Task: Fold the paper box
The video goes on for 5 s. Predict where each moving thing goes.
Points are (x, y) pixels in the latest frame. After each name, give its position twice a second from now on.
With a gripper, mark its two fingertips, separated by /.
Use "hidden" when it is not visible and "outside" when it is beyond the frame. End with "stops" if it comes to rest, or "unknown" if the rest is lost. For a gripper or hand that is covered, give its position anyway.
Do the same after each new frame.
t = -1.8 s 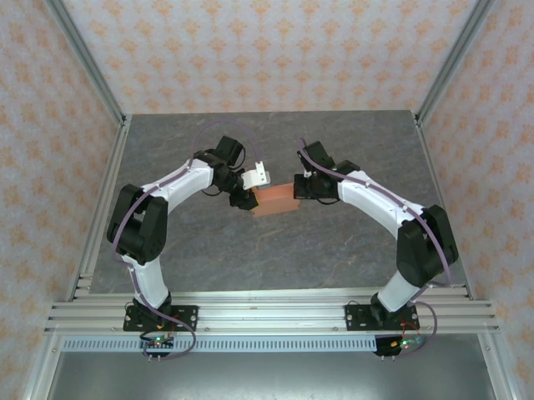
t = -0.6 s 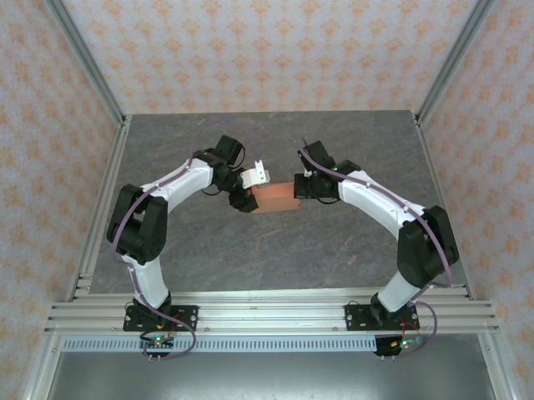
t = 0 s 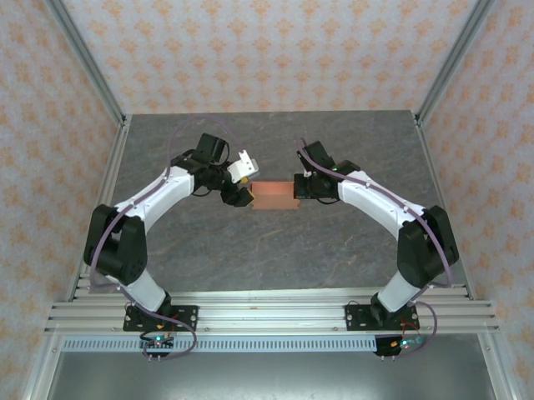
robot's left gripper: (246, 181)/(253, 197) (242, 183)/(249, 192) (247, 185)/(250, 188) (249, 185)/(250, 187) (248, 186)/(250, 189) (249, 186)/(250, 187) (250, 185)/(250, 185) (253, 184)/(253, 184) stops

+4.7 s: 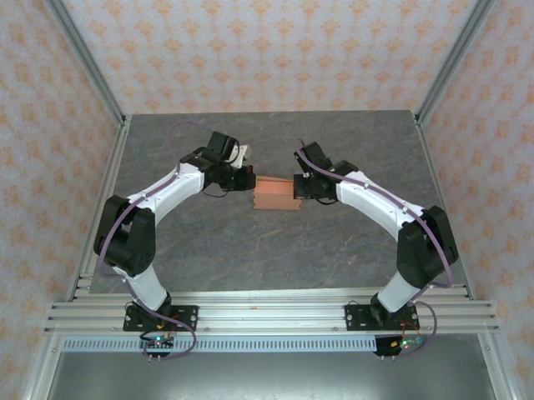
robot's left gripper: (255, 184)/(255, 184) (251, 184)/(251, 184) (251, 184)/(251, 184) (245, 191)/(251, 192) (243, 197)/(255, 200) (234, 178)/(249, 177) (243, 183)/(254, 180) (250, 187)/(258, 185) stops
robot's right gripper: (303, 189)/(303, 189) (301, 189)/(301, 189) (300, 189)/(300, 189) (301, 192)/(301, 192) (300, 192)/(300, 192) (300, 192)/(300, 192) (301, 192)/(301, 192) (302, 192)/(303, 192) (301, 192)/(307, 192) (294, 190)/(308, 189) (297, 177)/(311, 179)

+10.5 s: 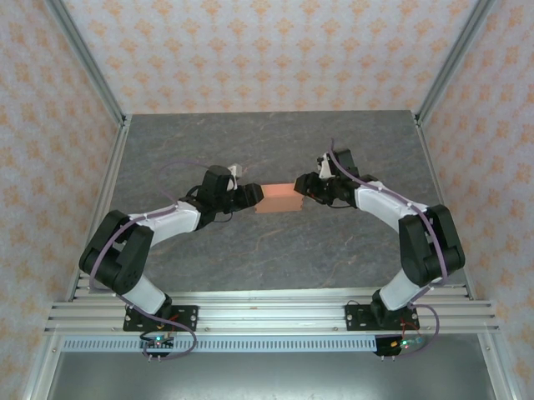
salmon pink paper box: (279, 198) (279, 200) (277, 206) (277, 206) (278, 203) (279, 192) (278, 187) stops
robot's left gripper: (251, 197)/(262, 193) (253, 201)/(264, 199) (252, 219)/(263, 217) (250, 206)/(263, 205) (255, 207)/(268, 205) (254, 187)/(267, 184) (225, 174)/(241, 171) (155, 182)/(187, 173) (136, 196)/(167, 185) (158, 194)/(187, 190) (161, 189)/(190, 187)
robot's right gripper: (296, 188)/(305, 193) (298, 195)/(304, 197) (297, 214)/(303, 215) (296, 200)/(305, 202) (294, 202)/(304, 205) (292, 179)/(302, 182) (320, 165)/(335, 168) (364, 171)/(397, 179) (372, 181)/(402, 191) (368, 186)/(398, 196) (368, 183)/(396, 192)

